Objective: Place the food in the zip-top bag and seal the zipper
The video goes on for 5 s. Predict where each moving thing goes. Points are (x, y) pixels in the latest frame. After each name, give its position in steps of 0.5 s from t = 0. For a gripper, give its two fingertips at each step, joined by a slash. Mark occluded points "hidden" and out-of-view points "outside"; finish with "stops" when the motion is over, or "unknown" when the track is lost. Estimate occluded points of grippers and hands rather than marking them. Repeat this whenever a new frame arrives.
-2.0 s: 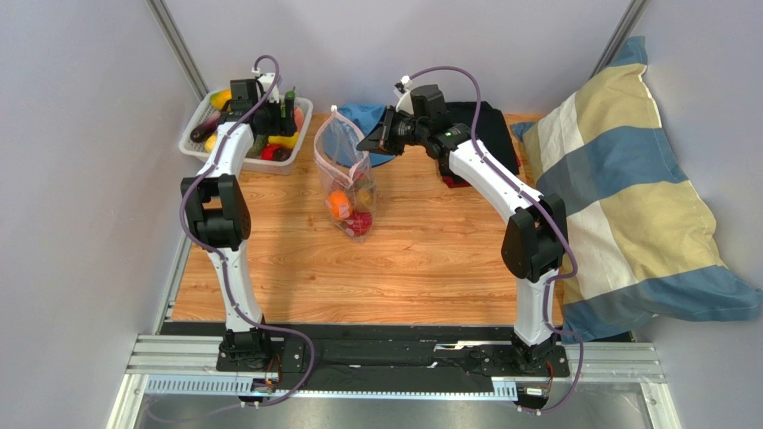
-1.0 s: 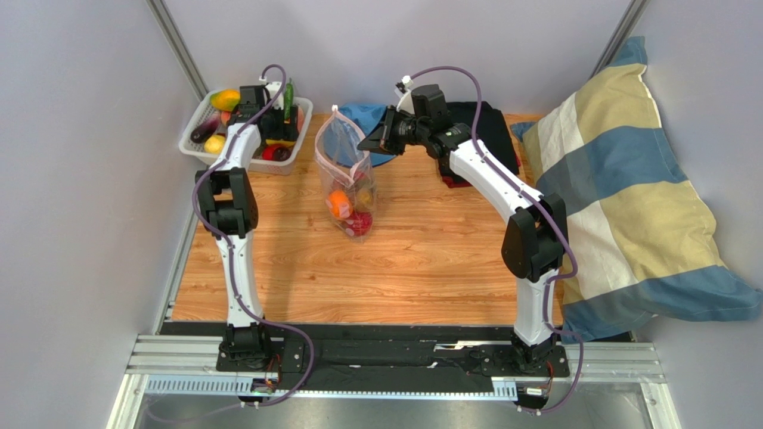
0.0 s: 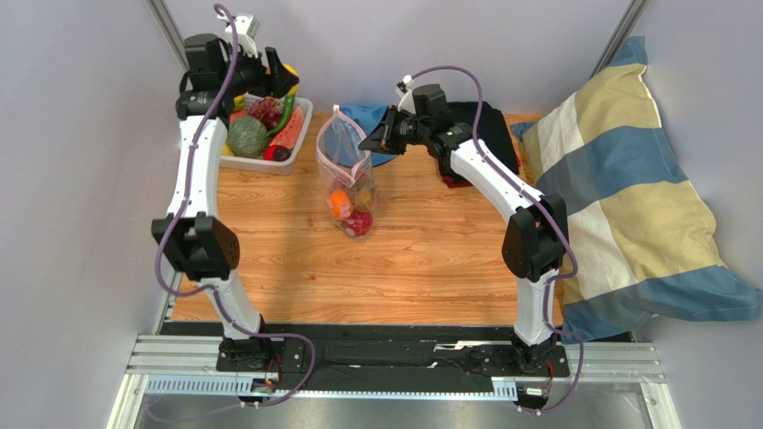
clear zip-top bag: (346, 176) (345, 180) (345, 180) (345, 180) (339, 188) (336, 191) (337, 193) (343, 198) (346, 193) (344, 193) (365, 209)
yellow pear: (285, 80) (344, 116) (335, 186) (334, 188) (327, 191) (324, 189) (323, 189) (331, 192) (337, 194) (338, 210) (343, 205)
orange fruit: (340, 204) (340, 204) (341, 211) (339, 212) (335, 214) (334, 215) (335, 216) (338, 215) (337, 216) (336, 222) (361, 203)
red fruit: (359, 223) (359, 223) (359, 223) (358, 224) (356, 226) (355, 227) (355, 228) (356, 229) (359, 232) (356, 240) (393, 227)
brown kiwi: (365, 197) (364, 197) (362, 199) (360, 201) (356, 204) (355, 205) (354, 206) (355, 208) (358, 211) (356, 227) (358, 222)
left gripper: (284, 64)/(294, 87) (338, 105)/(352, 126) (347, 124)/(354, 139) (334, 116)/(336, 123) (341, 126)/(344, 135) (338, 130)/(341, 142) (330, 134)/(334, 146) (327, 150)/(329, 156) (332, 155)/(332, 159) (339, 150)/(340, 154) (362, 181)/(360, 186)
right gripper: (359, 145)/(360, 149) (353, 149)/(354, 153) (355, 144)/(356, 148) (350, 151)/(351, 154) (337, 159)/(338, 163) (330, 157)/(331, 160) (327, 165)/(328, 169) (321, 171)/(322, 175) (344, 154)/(357, 162) (377, 171)/(402, 185) (387, 176)/(382, 200)

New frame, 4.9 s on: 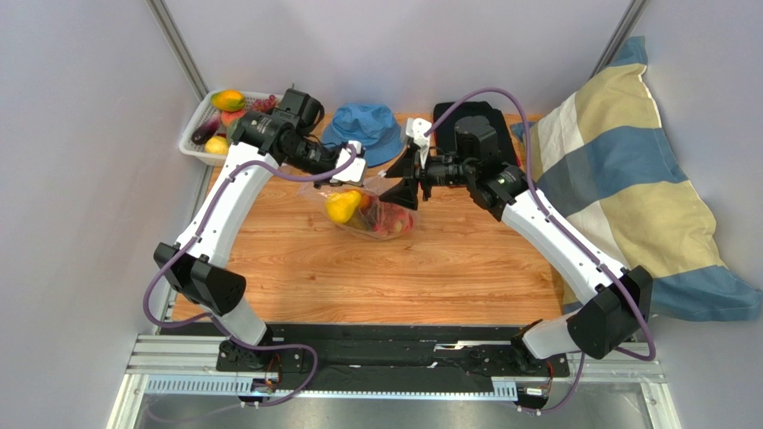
clear zip-top bag: (364, 207) (374, 222) (377, 223) (378, 223) (379, 222) (380, 218) (380, 217) (381, 217) (383, 217) (390, 220) (398, 213)
yellow pear: (342, 206) (350, 200) (358, 198) (361, 195) (363, 194) (367, 195) (363, 194) (365, 195) (373, 197) stops
orange fruit: (361, 203) hidden hidden hidden hidden hidden (381, 210) (382, 210) (385, 210) (393, 209) (395, 209)
red fruit: (393, 224) (390, 250) (389, 253) (390, 253) (391, 253) (391, 253) (391, 253) (392, 253) (394, 255) (403, 257) (420, 249)
brown kiwi: (358, 222) hidden hidden (360, 216) (360, 216) hidden hidden hidden (368, 219) (371, 221) (377, 225)
left gripper: (361, 180)/(359, 185) (371, 191)/(367, 194) (380, 187)/(376, 191) (383, 186)/(379, 190) (385, 184)/(381, 192) (389, 175)/(384, 203) (400, 173)/(396, 198) (403, 182)/(401, 193) (404, 186)/(402, 192) (394, 184)/(392, 189) (364, 167)/(363, 172)
right gripper: (385, 174)/(379, 198) (404, 192)/(400, 217) (403, 193)/(399, 214) (402, 194)/(397, 209) (398, 198)/(398, 201) (399, 197)/(399, 200) (398, 197)/(398, 200) (400, 197)/(400, 201) (405, 200)/(406, 203) (414, 199)/(416, 203) (429, 189)/(431, 193)

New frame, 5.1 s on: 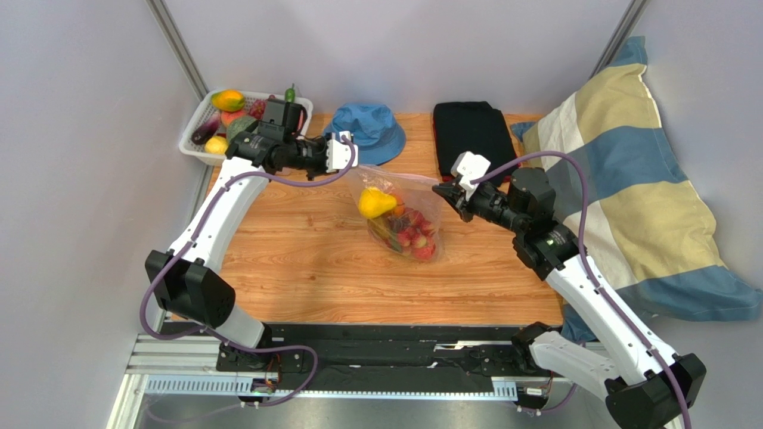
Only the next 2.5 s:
clear zip-top bag: (399, 212) (395, 211) (386, 252) (386, 246) (385, 232) (385, 232)
yellow pear: (376, 203) (371, 203) (360, 251) (365, 238) (372, 223) (372, 223)
orange fruit: (396, 209) (390, 209) (375, 258) hidden (361, 251) (361, 251)
red fruit: (423, 248) (419, 243) (413, 292) (408, 297) (403, 272) (403, 272)
brown kiwi: (378, 226) (375, 226) (366, 280) (364, 265) (362, 238) (362, 238)
left gripper: (358, 163)/(356, 168) (340, 167)/(339, 170) (327, 207)/(326, 211) (338, 188)/(333, 193) (346, 174)/(329, 179) (317, 137)/(298, 151)
right gripper: (433, 187)/(434, 191) (437, 188)/(438, 192) (440, 215)/(441, 218) (431, 198)/(433, 204) (427, 177)/(440, 190) (446, 150)/(461, 169)

